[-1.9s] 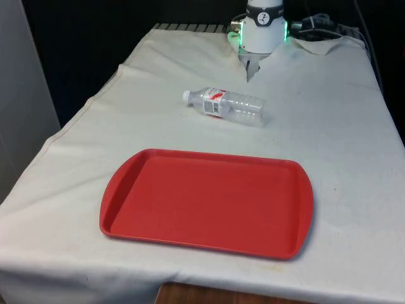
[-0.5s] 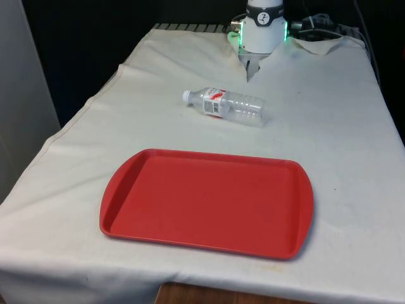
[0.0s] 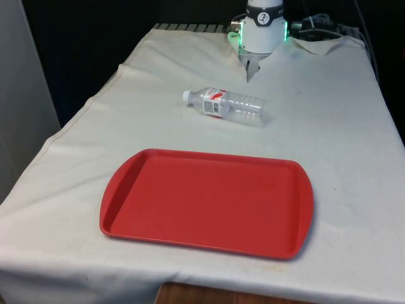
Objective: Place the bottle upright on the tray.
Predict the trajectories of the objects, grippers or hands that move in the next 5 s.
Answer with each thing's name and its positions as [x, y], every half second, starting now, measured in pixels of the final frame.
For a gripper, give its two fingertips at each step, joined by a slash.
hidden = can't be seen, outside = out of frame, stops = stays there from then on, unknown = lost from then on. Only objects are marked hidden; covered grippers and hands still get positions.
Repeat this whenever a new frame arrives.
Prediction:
black robot gripper: outside outside outside outside [250, 2]/[287, 6] [250, 5]/[287, 9] [249, 9]/[286, 14] [248, 11]/[285, 17] [248, 12]/[284, 19] [247, 14]/[282, 20] [247, 15]/[279, 22]

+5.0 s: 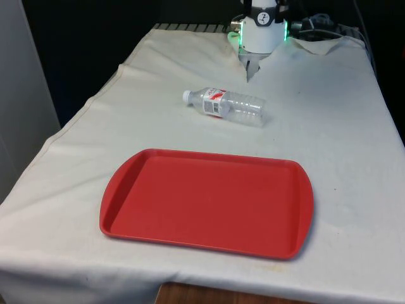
black robot gripper: [247, 15]/[279, 22] [240, 18]/[268, 26] [233, 22]/[259, 31] [228, 25]/[252, 35] [230, 26]/[251, 36] [232, 26]/[250, 37] [234, 28]/[249, 38] [236, 31]/[247, 42] [239, 36]/[248, 47] [243, 40]/[250, 52] [247, 45]/[250, 57]

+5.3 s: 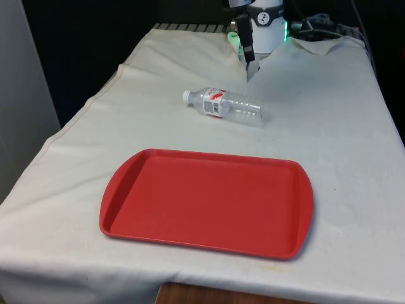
black robot gripper: [249, 48]/[250, 61] [251, 53]/[249, 66] [252, 57]/[248, 71] [254, 61]/[247, 75] [255, 64]/[246, 79] [253, 67]/[242, 82] [238, 68]/[225, 82] [225, 71]/[210, 84] [216, 73]/[199, 86] stops

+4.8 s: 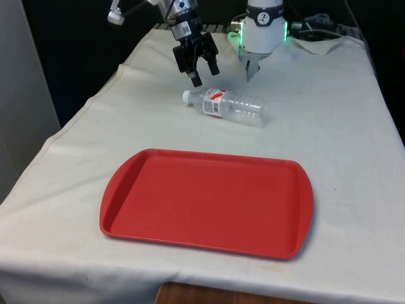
black robot gripper: [215, 73]/[197, 85] [216, 75]/[198, 86] [218, 77]/[201, 89] [220, 81]/[201, 93] [222, 85]/[202, 96] [224, 89]/[203, 100] [221, 92]/[201, 105] [217, 95]/[200, 109] [216, 96]/[200, 109] [217, 96]/[203, 108] [218, 96]/[209, 106]

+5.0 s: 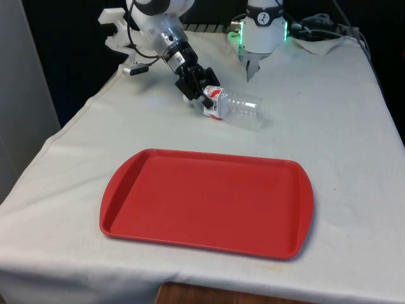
clear plastic bottle: [225, 105] [225, 105] [225, 101] [221, 98] [218, 95] [216, 91] [215, 86] [215, 82] [213, 82] [211, 84] [209, 85]
black robot gripper: [218, 96]/[209, 106] [218, 96]/[209, 106] [217, 92]/[208, 103] [213, 88]/[204, 99] [209, 85]/[199, 97] [206, 80]/[196, 93] [205, 73]/[194, 87] [203, 68]/[193, 82] [201, 67]/[190, 81] [200, 67]/[188, 82] [198, 67]/[186, 82]

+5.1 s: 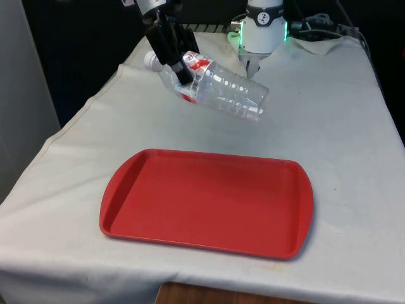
clear plastic bottle: [209, 85] [207, 89] [206, 95] [204, 101] [199, 111] [193, 124] [185, 132] [176, 135] [167, 137] [162, 138] [163, 139]
black robot gripper: [198, 67]/[186, 82] [196, 70]/[185, 86] [194, 75]/[185, 91] [193, 81]/[185, 97] [189, 90]/[182, 107] [184, 102]/[177, 119] [177, 109]/[169, 126] [168, 112]/[161, 130] [160, 114]/[152, 132] [156, 116]/[148, 134] [159, 117]/[151, 136]

